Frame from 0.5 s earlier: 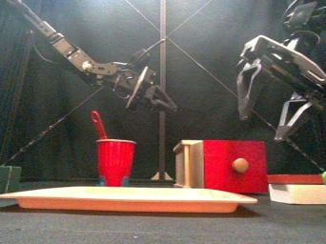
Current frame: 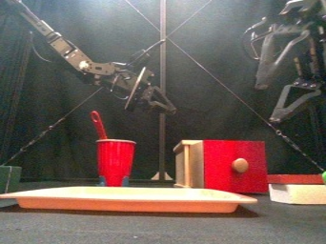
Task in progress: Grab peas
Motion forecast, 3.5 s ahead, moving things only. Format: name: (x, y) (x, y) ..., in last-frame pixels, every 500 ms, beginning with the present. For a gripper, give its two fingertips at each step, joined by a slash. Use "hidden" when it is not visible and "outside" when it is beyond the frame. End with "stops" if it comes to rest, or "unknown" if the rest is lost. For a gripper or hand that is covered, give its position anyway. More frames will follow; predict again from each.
green pea pod: (324, 178) (324, 178) (324, 178) (324, 178) (324, 178) (324, 175) (323, 171) (322, 167)
left gripper: (173, 114)/(176, 111) (169, 111)/(172, 108) (166, 109)/(169, 105) stops

